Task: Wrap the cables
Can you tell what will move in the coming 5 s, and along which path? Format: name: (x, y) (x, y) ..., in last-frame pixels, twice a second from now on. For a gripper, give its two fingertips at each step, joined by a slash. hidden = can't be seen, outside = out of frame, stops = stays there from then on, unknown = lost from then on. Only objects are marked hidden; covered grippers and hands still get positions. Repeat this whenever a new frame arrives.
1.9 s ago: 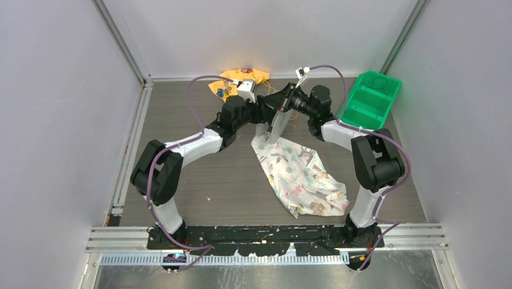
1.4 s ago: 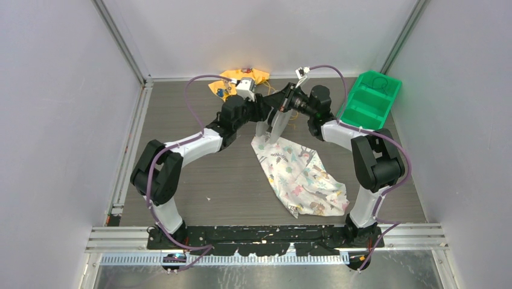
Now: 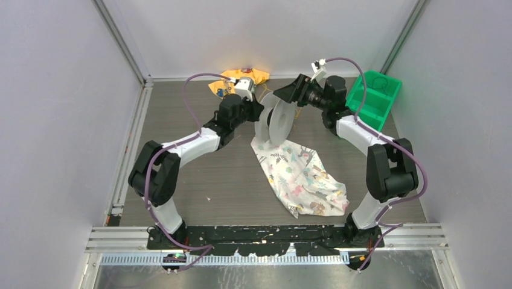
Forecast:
white plastic spool: (274, 119) (259, 121) (237, 131) (228, 124) (226, 118) (226, 116) (227, 105) (220, 95) (217, 102) (227, 112) (232, 116)
thin yellow cable: (286, 107) (286, 111) (271, 122) (257, 120) (255, 120) (252, 120) (250, 118) (243, 135) (239, 156) (232, 161) (240, 153)
robot's left gripper: (261, 106)/(262, 106) (248, 104)/(249, 105) (229, 113)/(229, 114) (215, 104)/(216, 105) (212, 100)/(212, 100) (208, 97)/(209, 98) (207, 87)/(207, 87) (198, 84)/(199, 84) (197, 88)/(198, 88) (211, 94)/(212, 94) (219, 97)/(220, 97)
robot's right gripper: (275, 93)/(284, 95) (292, 94)/(308, 98) (271, 110)/(284, 108) (258, 134)/(270, 127) (255, 139)/(269, 125) (251, 124)/(255, 120) (259, 134)/(259, 134) (242, 153)/(242, 153) (227, 162)/(227, 162) (226, 144)/(226, 144) (229, 119)/(229, 119)

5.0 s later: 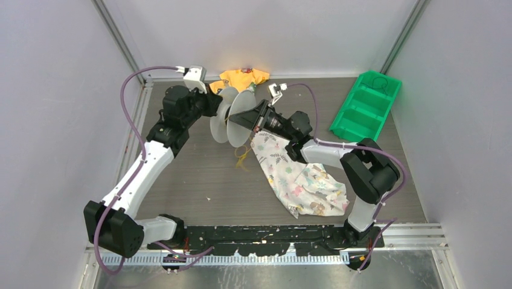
white plastic spool: (233, 117) (233, 117) (224, 106) (223, 92) (223, 94) (223, 95) (218, 94) (198, 91) (186, 96) (205, 116) (218, 129)
thin yellow cable: (241, 152) (249, 160) (247, 160) (239, 153) (238, 153) (239, 154) (241, 155) (251, 149) (247, 141) (253, 118) (264, 89)
robot's left gripper: (220, 97)/(221, 97) (221, 98)/(222, 98) (212, 85)/(213, 86) (206, 70)/(207, 71) (207, 73)/(209, 73) (208, 74)/(209, 74) (203, 73)/(204, 73) (180, 73)/(181, 73) (171, 77)/(173, 76) (208, 98)/(209, 98) (213, 107)/(214, 107)
robot's right gripper: (229, 118)/(229, 118) (232, 102)/(231, 102) (262, 117)/(279, 112) (277, 164)/(293, 157) (260, 163)/(268, 156) (259, 158)/(261, 156) (270, 162)/(270, 162) (293, 153)/(293, 153) (297, 145)/(297, 145) (273, 77)/(273, 77) (303, 14)/(303, 14)

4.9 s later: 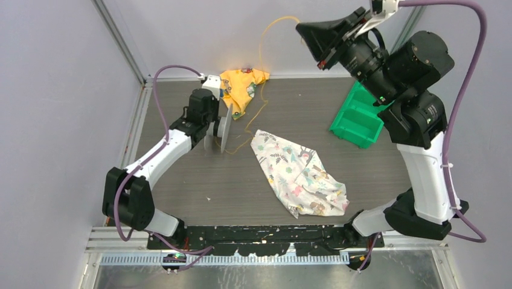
white plastic spool: (218, 129) (220, 128) (215, 121) (210, 121) (206, 127) (197, 131) (200, 135) (204, 134) (207, 131) (208, 128) (209, 127)
thin yellow cable: (262, 92) (275, 78) (287, 65) (294, 71) (293, 70) (297, 72) (308, 86) (305, 99) (275, 129) (262, 134) (258, 137)
robot's left gripper: (212, 107)/(213, 107) (219, 104)/(220, 104) (214, 104)/(215, 105) (213, 102)/(214, 102) (215, 109)/(216, 110) (206, 117)/(207, 118) (210, 119)/(211, 120) (211, 116)/(212, 117) (213, 111)/(214, 112) stops
robot's right gripper: (299, 23)/(299, 23) outside outside outside outside outside (385, 10)/(385, 10) (370, 47)/(370, 47) (323, 104)/(347, 99) (270, 131)/(284, 115) (251, 128)/(260, 119)

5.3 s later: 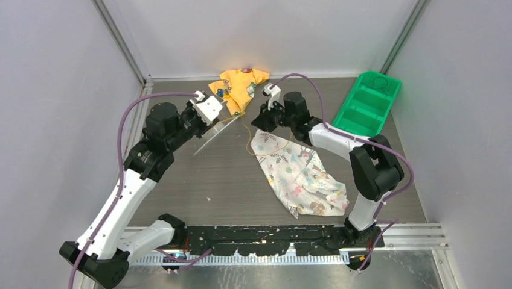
white plastic spool: (210, 126) (211, 125) (211, 125) (215, 124) (220, 108) (211, 89) (204, 96) (209, 99) (226, 106) (234, 114) (236, 119)
thin yellow cable: (257, 139) (259, 139) (263, 131) (267, 123) (261, 121) (239, 132) (225, 152) (223, 156) (235, 148) (239, 150) (255, 136)
robot's left gripper: (212, 109)/(213, 110) (210, 108)/(211, 109) (210, 108)/(211, 109) (209, 107)/(210, 108) (213, 85)/(214, 86) (178, 79)/(180, 79) (182, 86)/(183, 86) (191, 86)/(192, 85) (214, 85)/(215, 85) (230, 92)/(232, 92) (241, 101)/(242, 102)
robot's right gripper: (252, 123)/(254, 122) (249, 125)/(260, 118) (250, 133)/(251, 133) (275, 115)/(276, 115) (265, 128)/(265, 128) (238, 144)/(238, 144) (220, 143)/(220, 143) (217, 134)/(217, 134) (231, 115)/(231, 115) (238, 110)/(239, 110) (255, 97)/(257, 96)

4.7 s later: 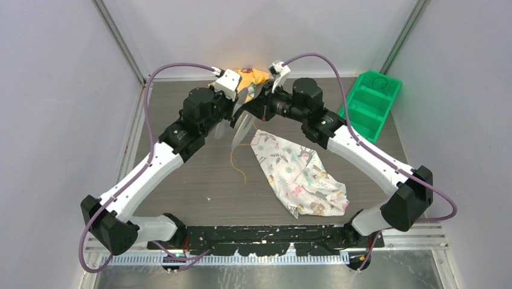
white plastic spool: (235, 118) (238, 121) (236, 119) (236, 117) (230, 101) (224, 91) (220, 89) (217, 89) (211, 87) (205, 90) (210, 98)
thin yellow cable: (240, 152) (268, 122) (220, 178) (243, 143) (234, 134) (230, 129) (230, 128) (232, 128) (238, 141) (238, 162) (247, 154)
robot's left gripper: (236, 96)/(237, 97) (237, 97)/(238, 98) (231, 94)/(232, 95) (229, 92)/(230, 93) (214, 76)/(216, 77) (204, 66)/(205, 67) (196, 64)/(198, 64) (196, 65)/(197, 65) (188, 60)/(189, 60) (190, 65)/(192, 65) (192, 70)/(193, 70)
robot's right gripper: (244, 106)/(245, 105) (260, 96)/(263, 95) (267, 101)/(276, 99) (264, 118)/(277, 112) (238, 153)/(250, 144) (222, 155)/(234, 145) (220, 155)/(233, 147) (220, 144)/(229, 139) (231, 156)/(231, 156) (219, 162)/(219, 162) (223, 158)/(223, 158)

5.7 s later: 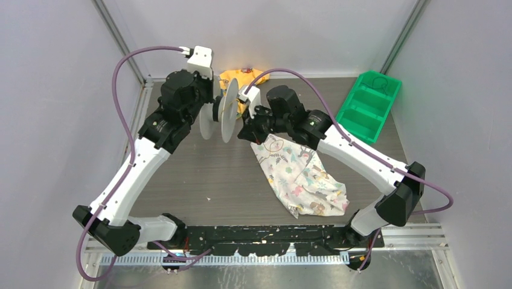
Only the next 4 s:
white plastic spool: (218, 110) (216, 108) (219, 113) (221, 115) (222, 117) (225, 118) (223, 116) (227, 112) (230, 106)
thin yellow cable: (261, 139) (260, 138) (262, 132) (263, 134) (262, 138) (262, 138) (270, 130) (264, 133) (254, 137)
robot's left gripper: (210, 77)/(211, 78) (210, 76)/(211, 77) (216, 82)/(218, 82) (216, 82)/(217, 83) (223, 89)/(225, 89) (225, 86)/(226, 87) (220, 83)/(221, 84) (220, 82)/(222, 82) (216, 74)/(217, 74)
robot's right gripper: (240, 135)/(240, 135) (238, 134)/(238, 134) (241, 124)/(241, 124) (239, 125)/(239, 125) (240, 138)/(240, 138) (242, 134)/(242, 134) (254, 117)/(254, 117) (260, 116)/(260, 116) (244, 135)/(244, 135)

